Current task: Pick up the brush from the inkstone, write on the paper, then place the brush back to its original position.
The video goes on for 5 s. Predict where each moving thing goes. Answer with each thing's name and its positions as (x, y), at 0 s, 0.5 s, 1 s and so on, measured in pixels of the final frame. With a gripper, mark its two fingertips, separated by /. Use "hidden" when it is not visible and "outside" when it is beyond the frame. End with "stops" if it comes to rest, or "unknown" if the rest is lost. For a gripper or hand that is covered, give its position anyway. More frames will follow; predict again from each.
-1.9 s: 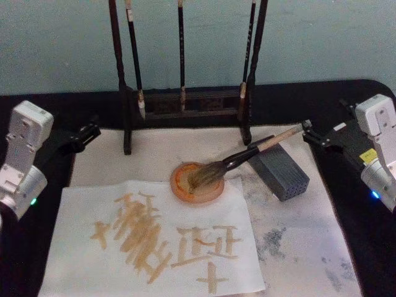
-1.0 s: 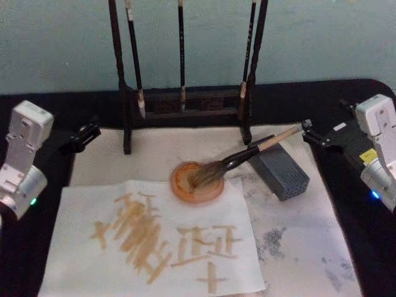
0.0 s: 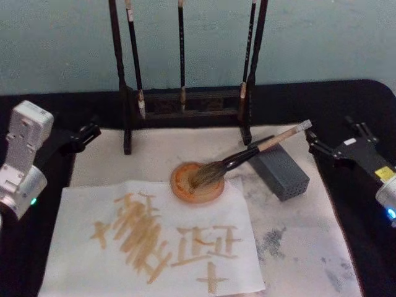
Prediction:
robot's right gripper: (310, 137)/(345, 124) (307, 143)/(332, 142) (305, 144)/(321, 153) (299, 134)/(310, 146) (292, 129)/(302, 143) (291, 127)/(299, 142) (288, 125)/(295, 141) (286, 126)/(292, 143) (287, 127)/(292, 141) (288, 131)/(291, 137) (290, 133)/(291, 136)

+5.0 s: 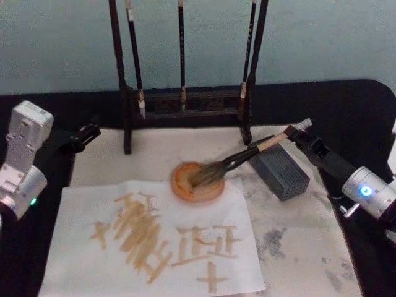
large calligraphy brush: (246, 155) (246, 155) (245, 151) (240, 148) (233, 148) (226, 145) (213, 154) (201, 169) (194, 183) (200, 186) (217, 183)
robot's right gripper: (290, 133)/(291, 136) (290, 133)/(291, 136) (288, 125)/(290, 128) (280, 120)/(282, 122) (266, 117)/(269, 118) (257, 107)/(261, 106) (239, 116)/(244, 114) (209, 144)/(213, 140) (203, 161)/(208, 156) (227, 163)/(231, 158) (243, 160)/(247, 156)

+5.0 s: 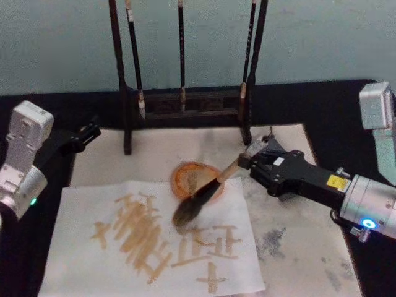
large calligraphy brush: (217, 183) (192, 178) (174, 193) (181, 202) (201, 199) (222, 191) (204, 184) (192, 194) (202, 199) (228, 191) (238, 170)
robot's right gripper: (243, 160)/(247, 156) (223, 150)/(227, 145) (196, 167)/(200, 162) (205, 179)/(209, 175) (231, 176)/(235, 172) (252, 170)/(257, 166) (233, 157)/(237, 153) (210, 166)/(214, 162) (227, 173)/(231, 169) (260, 170)/(264, 166) (270, 144)/(273, 140)

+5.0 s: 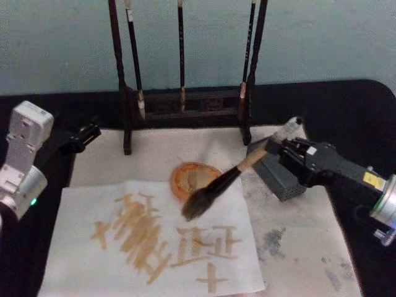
large calligraphy brush: (238, 170) (200, 189) (210, 194) (231, 189) (234, 173) (234, 158) (235, 144) (236, 135) (239, 142) (242, 149) (244, 152)
robot's right gripper: (270, 144)/(273, 140) (229, 160)/(233, 156) (235, 167)/(239, 163) (264, 163)/(268, 161) (272, 147)/(275, 144) (255, 121)/(258, 119) (261, 105)/(264, 105) (275, 103)/(278, 105) (280, 112)/(282, 114) (281, 122)/(283, 124) (284, 129)/(286, 132)

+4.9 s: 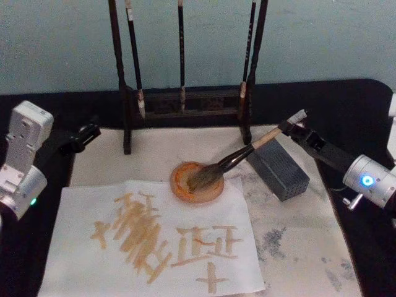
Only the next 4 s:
robot's right gripper: (283, 128)/(285, 131) (284, 130)/(286, 133) (283, 128)/(290, 138) (286, 134)/(302, 146) (293, 145)/(314, 154) (300, 149)/(330, 146) (275, 156)/(307, 132) (241, 157)/(273, 125) (232, 158)/(262, 125)

